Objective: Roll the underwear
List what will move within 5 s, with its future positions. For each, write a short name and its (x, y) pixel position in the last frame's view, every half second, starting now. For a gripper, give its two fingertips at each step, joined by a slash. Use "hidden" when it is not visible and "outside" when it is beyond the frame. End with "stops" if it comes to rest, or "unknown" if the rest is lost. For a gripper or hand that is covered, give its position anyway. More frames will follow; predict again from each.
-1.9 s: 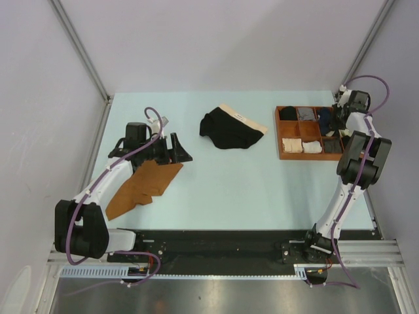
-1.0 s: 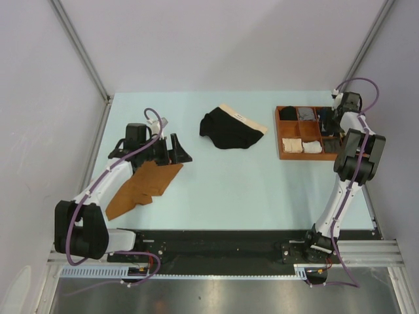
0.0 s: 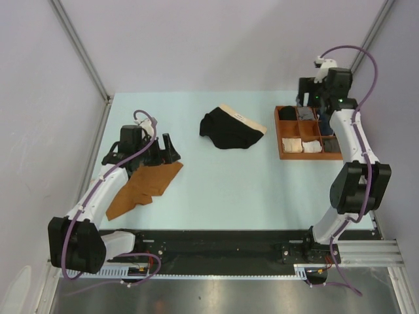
orange divided organizer tray: (322, 133) (322, 133) (322, 133) (322, 132) (322, 131) (322, 131) (322, 131) (322, 134) (323, 137) (323, 141) (323, 145)
rolled navy underwear: (328, 127) (328, 127) (329, 127) (329, 126) (329, 126) (329, 126) (329, 126) (329, 129) (329, 132) (330, 136) (331, 139)
robot's right gripper: (298, 99)/(318, 98) (305, 113)/(320, 116) (319, 120)/(330, 125) (324, 117)/(335, 121) (324, 117)/(334, 121) (322, 119)/(333, 123) (322, 120)/(333, 124) (322, 121)/(333, 125) (321, 125)/(333, 130) (322, 131)/(332, 137) (322, 131)/(334, 138)

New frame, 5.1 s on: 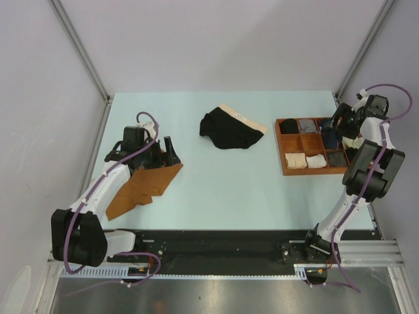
brown underwear with beige waistband: (141, 181) (141, 181) (141, 181) (141, 181) (141, 181) (146, 180) (175, 178) (196, 178) (197, 178) (202, 178) (209, 180)
robot's left gripper: (161, 164)/(179, 161) (161, 164)/(179, 161) (161, 164)/(179, 161) (161, 164)/(179, 161) (156, 168)/(176, 164) (171, 175)/(190, 171) (207, 173)/(226, 171) (230, 179)/(250, 181) (187, 190)/(208, 191) (206, 193)/(225, 193) (211, 189)/(231, 190)
robot's right gripper: (325, 126)/(338, 133) (327, 133)/(334, 136) (330, 142)/(337, 145) (326, 141)/(338, 144) (309, 114)/(325, 119) (263, 119)/(278, 119) (262, 121)/(277, 119) (260, 130)/(277, 128) (225, 167)/(240, 163) (229, 161)/(244, 157) (235, 170)/(249, 164)

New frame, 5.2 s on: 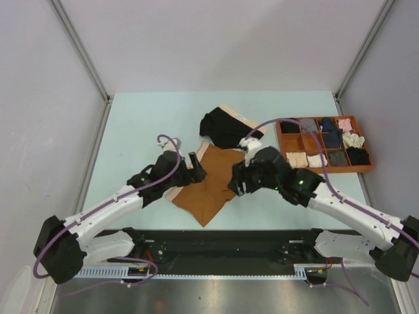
brown underwear with beige waistband: (209, 181) (209, 181) (209, 180) (210, 180) (210, 179) (210, 180) (208, 184) (205, 192) (209, 187) (212, 182) (217, 179)
robot's left gripper: (186, 178)/(206, 173) (161, 194)/(178, 185) (160, 197)/(177, 188) (163, 201)/(175, 194) (165, 201)/(174, 195) (165, 198)/(169, 195) (165, 196)/(165, 196) (158, 195)/(158, 195) (169, 176)/(169, 176) (192, 157)/(192, 157) (208, 146)/(208, 146)
robot's right gripper: (228, 186)/(240, 180) (200, 229)/(207, 222) (199, 228)/(204, 221) (201, 225)/(203, 223) (200, 226)/(202, 224) (200, 227)/(201, 225) (200, 227)/(200, 227) (191, 237)/(191, 237) (204, 206)/(204, 206) (225, 185)/(225, 185) (238, 177)/(238, 177)

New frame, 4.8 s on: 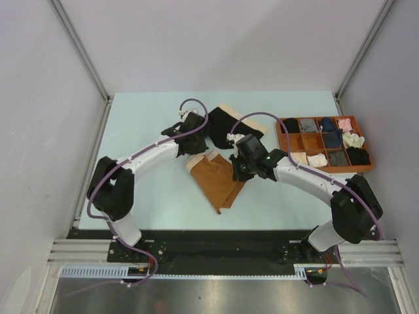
robot's left gripper: (203, 150)/(203, 150) (210, 147)/(210, 147) (213, 149)/(213, 149) (211, 149)/(211, 149) (205, 147)/(208, 147) (194, 148)/(211, 145) (186, 167)/(199, 165) (184, 172)/(196, 170) (180, 187)/(198, 184) (179, 172)/(194, 170) (187, 173)/(201, 171)
robot's right gripper: (234, 179)/(234, 179) (242, 177)/(242, 177) (246, 178)/(246, 178) (246, 175)/(246, 175) (244, 168)/(257, 164) (217, 185)/(228, 180) (219, 194)/(222, 193) (223, 198)/(226, 196) (242, 183)/(254, 177) (224, 194)/(234, 190) (228, 202)/(237, 199)

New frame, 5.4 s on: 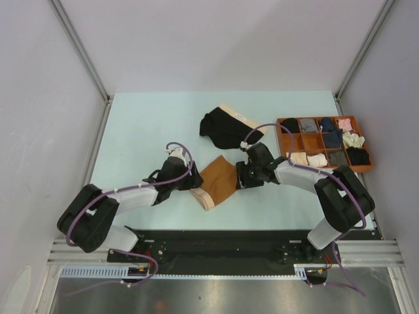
brown underwear with beige waistband: (217, 182) (219, 183) (221, 184) (222, 184) (223, 184) (224, 184) (225, 184) (225, 184) (225, 184) (223, 184) (221, 184)
robot's left gripper: (190, 182)/(203, 181) (189, 197)/(203, 194) (195, 197)/(206, 195) (200, 196)/(205, 195) (202, 199)/(202, 199) (203, 200)/(203, 200) (204, 200)/(204, 200) (203, 200)/(204, 200) (206, 199)/(209, 198) (206, 201)/(206, 201) (199, 204)/(206, 201)
robot's right gripper: (237, 187)/(246, 186) (244, 177)/(254, 176) (226, 186)/(237, 188) (224, 198)/(237, 201) (227, 201)/(241, 203) (225, 201)/(241, 204) (231, 205)/(240, 206) (235, 207)/(237, 207) stops

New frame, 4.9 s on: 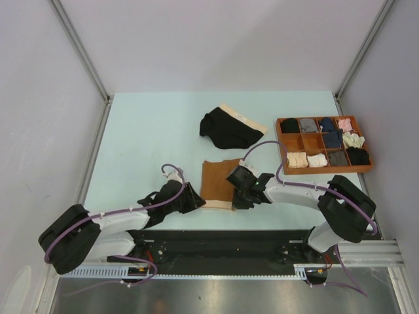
brown underwear with beige waistband: (221, 184) (222, 184) (223, 183) (224, 183) (224, 183) (226, 183) (231, 183) (234, 182) (238, 181) (240, 182) (242, 182)
robot's left gripper: (199, 204)/(204, 202) (198, 204)/(206, 200) (197, 204)/(207, 199) (207, 206)/(213, 202) (209, 210)/(214, 205) (214, 204)/(214, 204) (216, 201)/(216, 201) (223, 197)/(223, 197) (237, 196)/(237, 196) (247, 202)/(247, 202) (248, 205)/(248, 205)
robot's right gripper: (234, 207)/(235, 208) (233, 207)/(234, 208) (240, 205)/(241, 206) (241, 206)/(241, 206) (241, 206)/(241, 206) (241, 206)/(242, 206) (243, 206)/(244, 206) (245, 206)/(246, 206) (246, 206)/(246, 206) (249, 204)/(252, 204) (252, 200)/(262, 203)

